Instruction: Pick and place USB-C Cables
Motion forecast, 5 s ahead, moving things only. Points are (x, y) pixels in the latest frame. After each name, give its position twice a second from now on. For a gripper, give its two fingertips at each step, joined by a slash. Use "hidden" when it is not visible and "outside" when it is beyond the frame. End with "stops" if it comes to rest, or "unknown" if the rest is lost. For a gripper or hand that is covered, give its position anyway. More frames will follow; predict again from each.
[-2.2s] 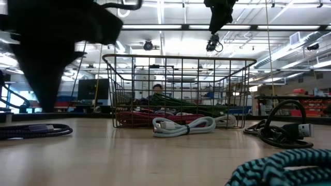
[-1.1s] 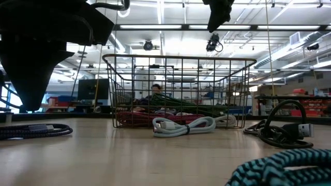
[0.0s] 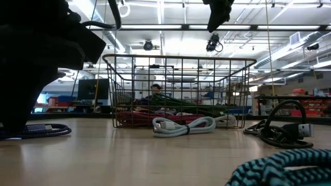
purple braided cable: (28, 132) (28, 132) (32, 125) (62, 12) (155, 30) (169, 37) (180, 54) (182, 66) (178, 87) (175, 99) (174, 99)
robot's left gripper: (5, 119)/(12, 129) outside outside (80, 15)/(80, 15) (155, 11)/(155, 11) (176, 39)/(176, 39) (184, 48)/(184, 48) (188, 68)/(188, 68) (187, 68)/(187, 68) (182, 70)/(187, 68) (169, 57)/(176, 54)
robot's right gripper: (208, 29)/(210, 32) (208, 29)/(210, 32) (208, 29)/(210, 32) (208, 28)/(209, 31) (207, 28)/(209, 31) (207, 28)/(209, 31) (207, 28)/(209, 31) (207, 28)/(209, 31) (207, 29)/(209, 31) (209, 31)/(211, 33) (223, 37)/(225, 39)

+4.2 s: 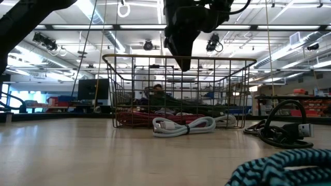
black USB cable: (279, 129) (282, 129) (285, 130) stops
white cable with black tie: (184, 127) (187, 127) (190, 127) (193, 128) stops
robot's left gripper: (186, 69)/(188, 67) (176, 68)/(181, 65) (159, 49)/(166, 47) (156, 35)/(165, 33) (160, 13)/(163, 12) (161, 11)/(161, 11) outside (148, 11)/(149, 11) (145, 19)/(147, 20) stops
robot's right gripper: (207, 29)/(209, 31) (213, 33)/(215, 35) (223, 34)/(226, 37) (222, 22)/(225, 29) (235, 10)/(237, 21) outside outside outside outside outside outside

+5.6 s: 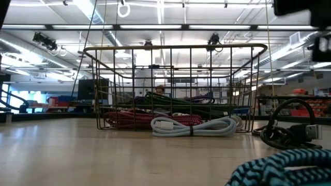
black USB cable: (287, 130) (287, 130) (287, 130) (287, 130) (287, 130) (285, 131) (277, 130) (266, 115) (254, 48) (208, 17) (198, 47)
robot's right gripper: (322, 29)/(322, 29) (262, 51)/(262, 51) (251, 72)/(251, 72) (276, 15)/(276, 15) (328, 73)/(322, 86) (314, 106)/(301, 121) (295, 110)/(283, 122) (282, 114)/(282, 115) outside outside (191, 32)/(191, 32)

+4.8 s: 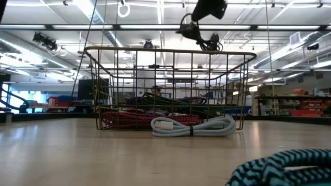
black USB cable: (199, 35) (196, 65) (197, 78) (195, 78) (191, 97) (190, 99) stops
teal and black braided cable: (284, 171) (284, 171) (284, 171) (284, 171) (284, 171) (284, 171) (284, 171) (284, 171) (284, 171) (284, 169) (281, 164)
robot's right gripper: (194, 20)/(194, 20) (190, 52)/(190, 52) (193, 66)/(193, 66) (189, 63)/(189, 63) (188, 61)/(189, 64) outside outside outside outside outside (307, 177)/(307, 177)

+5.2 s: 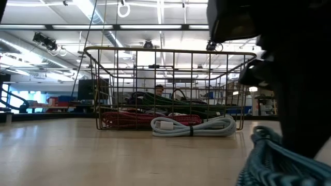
teal and black braided cable: (280, 163) (266, 160) stops
robot's left gripper: outside outside outside outside outside outside outside outside outside outside (151, 24)/(156, 19)
robot's right gripper: (278, 169)/(278, 169) (259, 87)/(259, 87) (261, 45)/(260, 46) outside (216, 15)/(216, 15) (185, 75)/(185, 75) (169, 75)/(169, 75) (172, 81)/(172, 81) (176, 84)/(176, 84) (174, 16)/(174, 16) outside

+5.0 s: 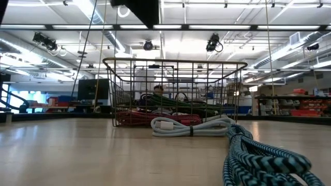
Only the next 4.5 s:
purple braided cable: (169, 102) (160, 102) (152, 102) (143, 102) (143, 102) (150, 103) (156, 103) stops
black USB cable: (190, 103) (180, 103) (171, 103) (161, 103) (161, 103) (169, 104) (176, 104) (179, 103) stops
wire basket: (175, 93) (165, 93) (155, 92) (145, 92) (145, 92) (155, 92) (161, 92) stops
robot's left gripper: (151, 24)/(156, 19) (176, 77)/(184, 69) (166, 73)/(172, 67) outside outside outside outside outside outside outside
robot's right gripper: outside outside outside outside (204, 59)/(204, 59) (205, 81)/(205, 81) (219, 66)/(219, 66) (194, 13)/(194, 13) (182, 54)/(182, 54) (166, 66)/(166, 66)

